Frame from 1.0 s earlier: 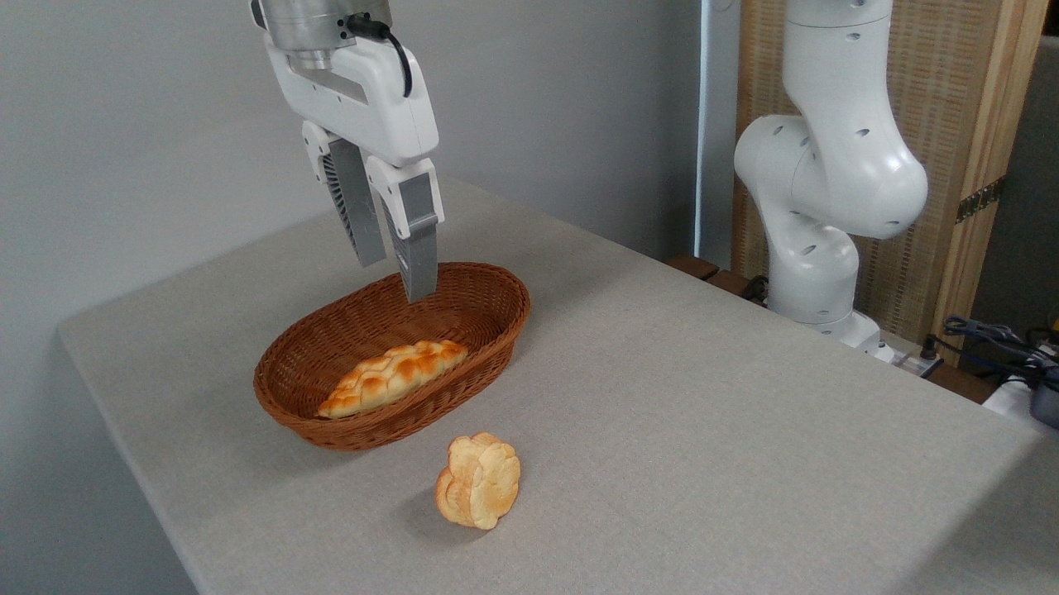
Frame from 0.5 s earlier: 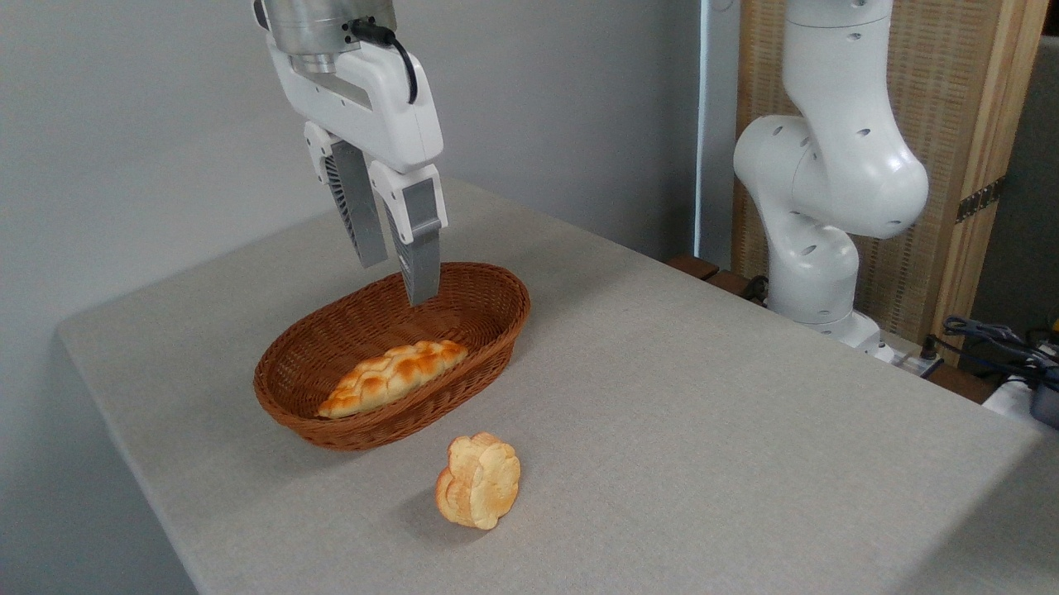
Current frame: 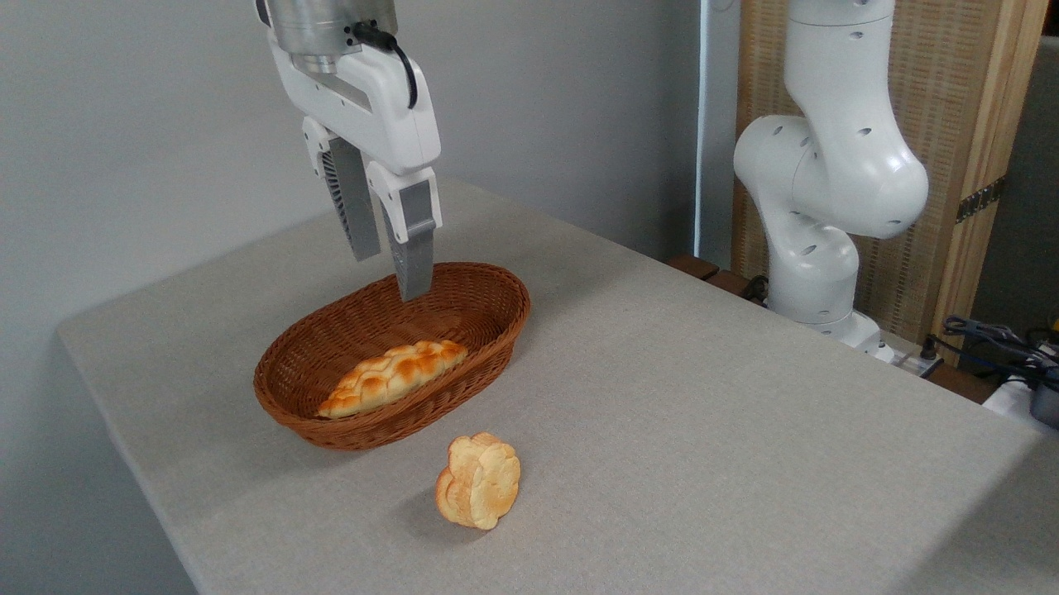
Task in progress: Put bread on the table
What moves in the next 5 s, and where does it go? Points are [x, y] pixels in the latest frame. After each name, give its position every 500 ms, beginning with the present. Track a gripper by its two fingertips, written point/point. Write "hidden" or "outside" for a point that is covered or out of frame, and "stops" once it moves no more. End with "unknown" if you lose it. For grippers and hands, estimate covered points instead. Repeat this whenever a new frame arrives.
long braided bread loaf: [392, 377] [392, 377] [392, 377] [392, 378] [392, 378] [392, 375] [391, 377] [392, 393] [394, 410] [473, 463] [484, 479]
small round bread roll: [478, 481] [478, 481] [478, 481] [478, 481] [478, 481] [478, 481] [478, 481] [478, 481] [478, 481] [525, 507] [529, 513]
robot gripper: [367, 256]/[415, 296] [372, 276]/[407, 316] [395, 317]/[427, 354] [398, 340]/[425, 373] [401, 356]/[422, 383] [402, 353]/[419, 375] [401, 350]/[418, 372] [403, 362]/[421, 383] [405, 374]/[424, 395] [478, 421]/[501, 441] [464, 399]/[497, 426]

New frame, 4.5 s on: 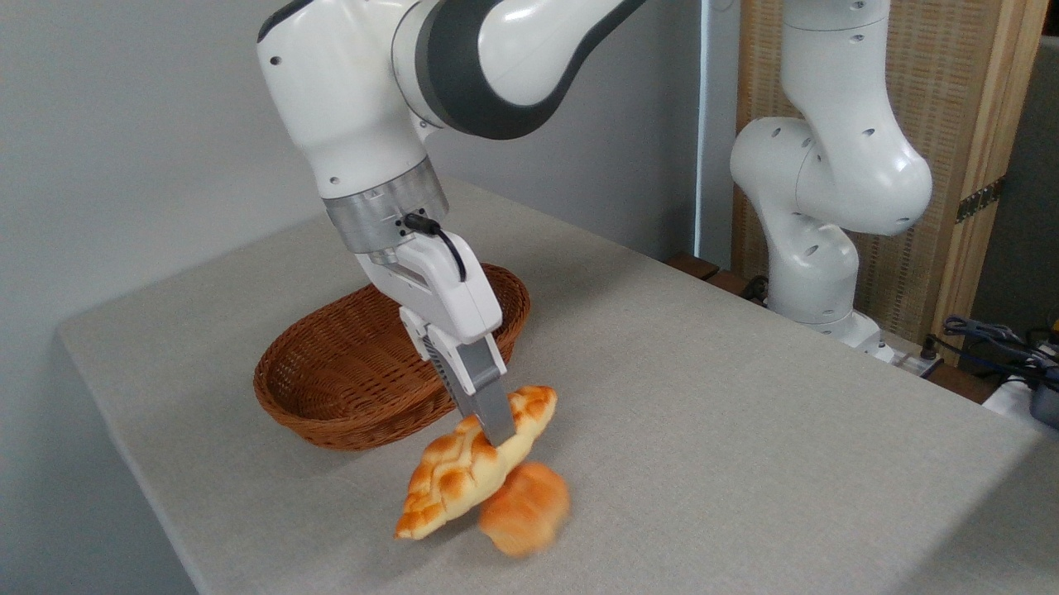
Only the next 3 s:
long braided bread loaf: [473, 463] [484, 479] [495, 496] [506, 512] stops
small round bread roll: [525, 507] [529, 513] [534, 520] stops
robot gripper: [478, 421]/[501, 441] [464, 399]/[497, 426] [451, 377]/[493, 410] [437, 355]/[488, 395] [393, 299]/[448, 339] [401, 282]/[457, 321] [400, 280]/[455, 318]

